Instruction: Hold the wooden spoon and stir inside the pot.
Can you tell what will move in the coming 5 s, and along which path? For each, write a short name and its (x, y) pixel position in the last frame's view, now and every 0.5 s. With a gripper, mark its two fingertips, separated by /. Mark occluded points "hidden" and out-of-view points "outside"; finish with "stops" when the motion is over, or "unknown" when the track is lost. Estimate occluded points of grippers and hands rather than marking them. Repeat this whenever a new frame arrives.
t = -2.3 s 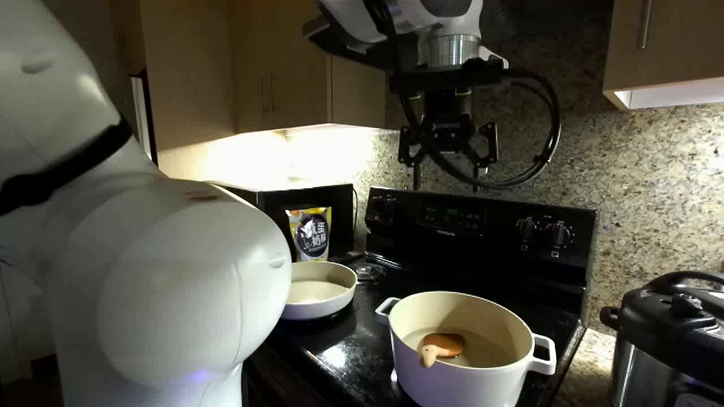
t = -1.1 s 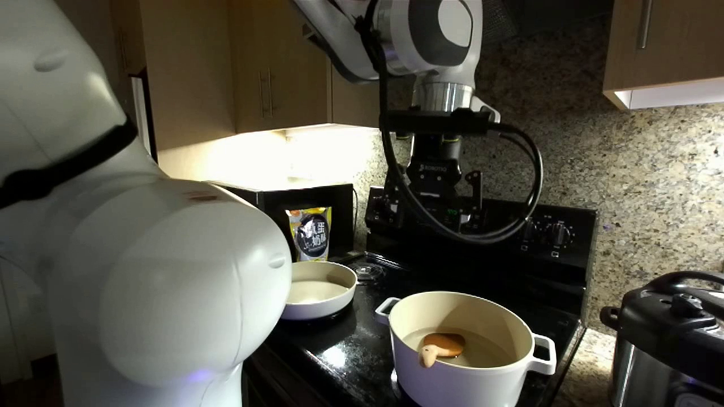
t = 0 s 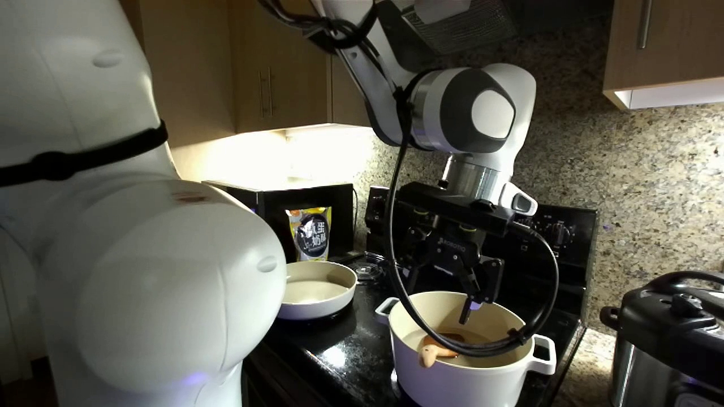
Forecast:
wooden spoon: (439, 347) (439, 347) (439, 347) (443, 351) (447, 353) (455, 346) (454, 344) (449, 340) (456, 331) (467, 337) (464, 346)
gripper: (461, 322)/(411, 295) (459, 346)/(408, 315) (456, 364)/(409, 331) (439, 370)/(416, 353) (433, 366)/(420, 356) (443, 358)/(429, 349) (450, 346)/(435, 339) (442, 337)/(427, 330) (456, 316)/(441, 311) (468, 332)/(452, 326) (472, 349)/(456, 340)

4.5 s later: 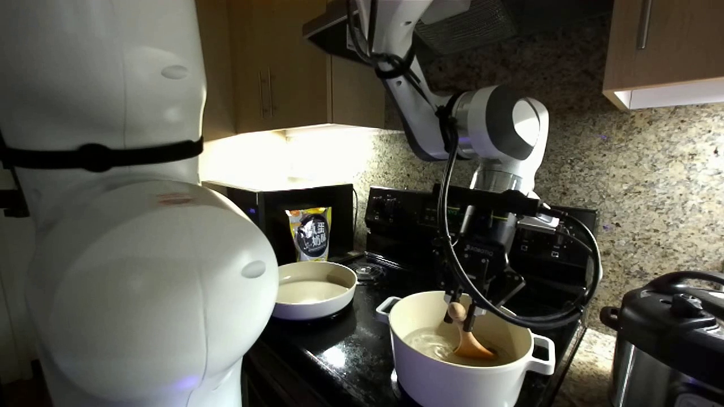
wooden spoon: (467, 337) (464, 345) (452, 340) (452, 327) (461, 334) (463, 340) (463, 331) (464, 322) (467, 338) (456, 340) (451, 329)
gripper: (467, 331)/(452, 324) (472, 348)/(456, 340) (452, 336)/(436, 329) (455, 317)/(440, 311) (467, 329)/(451, 322) (466, 345)/(448, 336) (455, 328)/(438, 321) (469, 315)/(453, 309) (480, 333)/(463, 326) (471, 337)/(453, 330) (456, 321)/(441, 315)

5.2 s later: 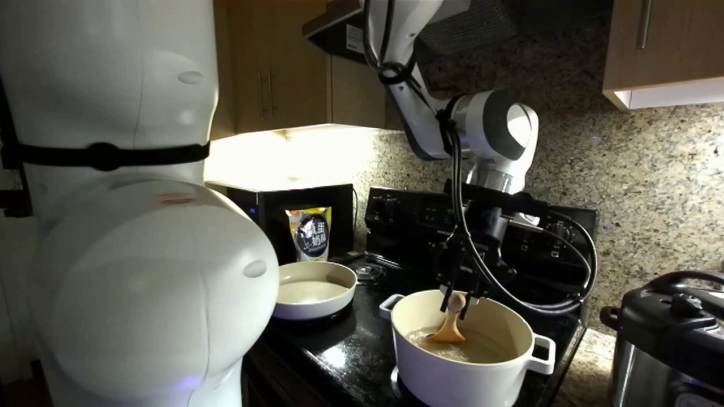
wooden spoon: (450, 323) (466, 337) (455, 341) (449, 341) (456, 340) (464, 338) (456, 345) (447, 343) (456, 332) (471, 330) (456, 336)
gripper: (461, 319)/(446, 313) (478, 333)/(462, 327) (471, 347)/(454, 340) (449, 337)/(433, 330) (453, 327)/(437, 321) (475, 335)/(458, 328) (469, 353)/(453, 344) (458, 349)/(441, 342) (473, 329)/(457, 324) (494, 334)/(477, 329) (483, 355)/(464, 349)

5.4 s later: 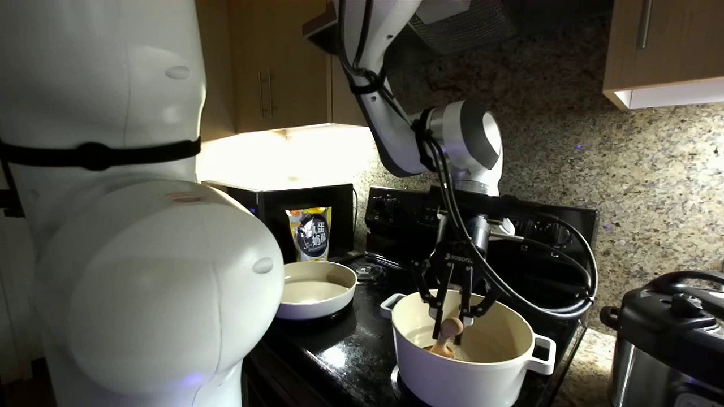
wooden spoon: (443, 341) (449, 335) (469, 344) (463, 336) (456, 329) (450, 323) (448, 331) (437, 329) (438, 322) (454, 324) (464, 335)
gripper: (457, 345)/(440, 340) (465, 333)/(449, 329) (482, 345)/(464, 340) (458, 345)/(440, 339) (451, 320)/(435, 316) (467, 314)/(451, 310) (467, 328)/(450, 324) (451, 326)/(435, 321) (456, 312)/(440, 309) (473, 316)/(457, 312) (482, 330)/(464, 325)

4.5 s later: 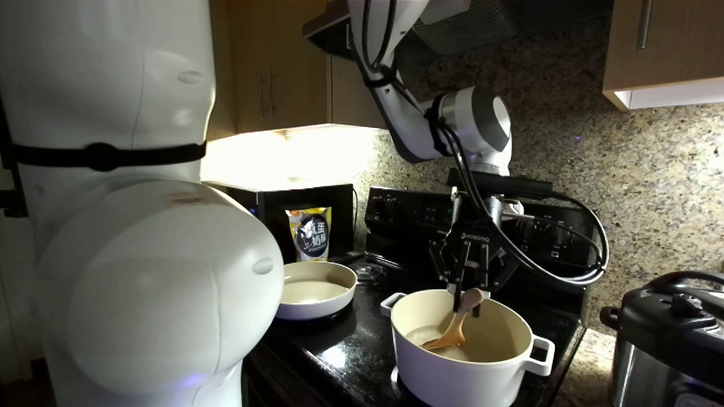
wooden spoon: (456, 324) (462, 334) (440, 330) (453, 326) (471, 331) (470, 337) (453, 332) (455, 330) (457, 328) (452, 324) (447, 323)
gripper: (475, 317)/(458, 313) (481, 330)/(463, 326) (458, 325)/(442, 321) (463, 312)/(447, 309) (488, 321)/(471, 318) (492, 339)/(474, 336) (457, 321)/(441, 319) (466, 316)/(450, 313) (486, 326)/(467, 322) (473, 319)/(456, 316) (471, 313)/(455, 310)

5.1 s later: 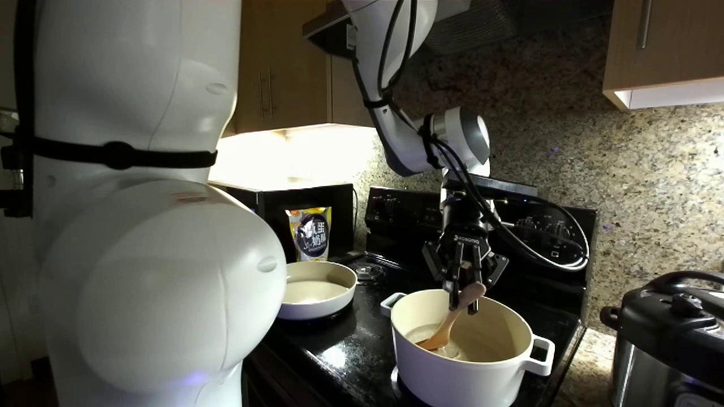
wooden spoon: (447, 323) (466, 329) (456, 324) (444, 319) (447, 319) (470, 330) (464, 333) (457, 326) (454, 324) (454, 328) (455, 331)
gripper: (473, 313)/(457, 310) (493, 322)/(476, 318) (480, 332)/(463, 329) (457, 314)/(442, 311) (470, 307)/(455, 305) (502, 324)/(485, 322) (483, 329)/(465, 325) (469, 314)/(453, 312) (490, 316)/(473, 314) (501, 335)/(483, 332) (472, 327)/(456, 325)

